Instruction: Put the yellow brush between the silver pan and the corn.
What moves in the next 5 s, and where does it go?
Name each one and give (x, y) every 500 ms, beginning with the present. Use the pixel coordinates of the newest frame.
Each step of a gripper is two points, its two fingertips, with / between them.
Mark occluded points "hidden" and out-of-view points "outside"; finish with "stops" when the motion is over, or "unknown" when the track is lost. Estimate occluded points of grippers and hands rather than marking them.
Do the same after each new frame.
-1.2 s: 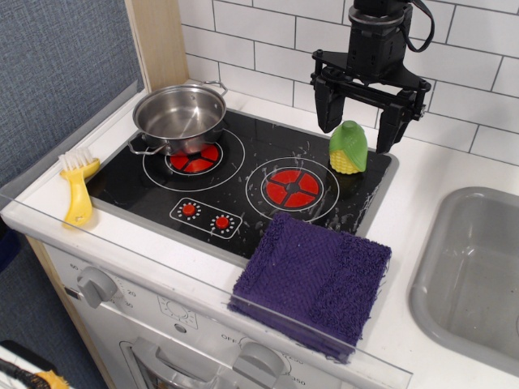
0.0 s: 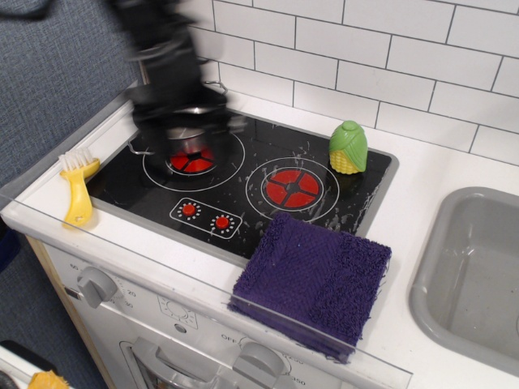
yellow brush with white bristles: (79, 185) (79, 185) (79, 185) (85, 185) (94, 185) (152, 157) (210, 129) (247, 130) (265, 143) (270, 146) (274, 148)
black robot gripper: (162, 168)/(225, 163) (64, 170)/(120, 165) (37, 165)/(91, 163) (56, 178)/(109, 176) (70, 185)/(113, 185) (135, 154)/(172, 158) (201, 123)/(231, 131) (244, 121)/(270, 134) (264, 133)/(292, 150) (254, 129)/(290, 146) (234, 117)/(276, 134)

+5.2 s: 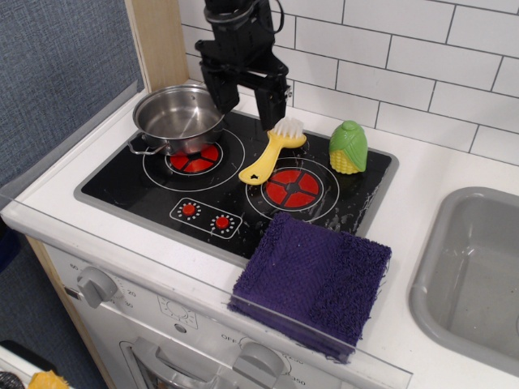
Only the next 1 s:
black robot gripper: (225, 113)/(270, 130) (219, 119)/(263, 136) (217, 121)/(262, 137)

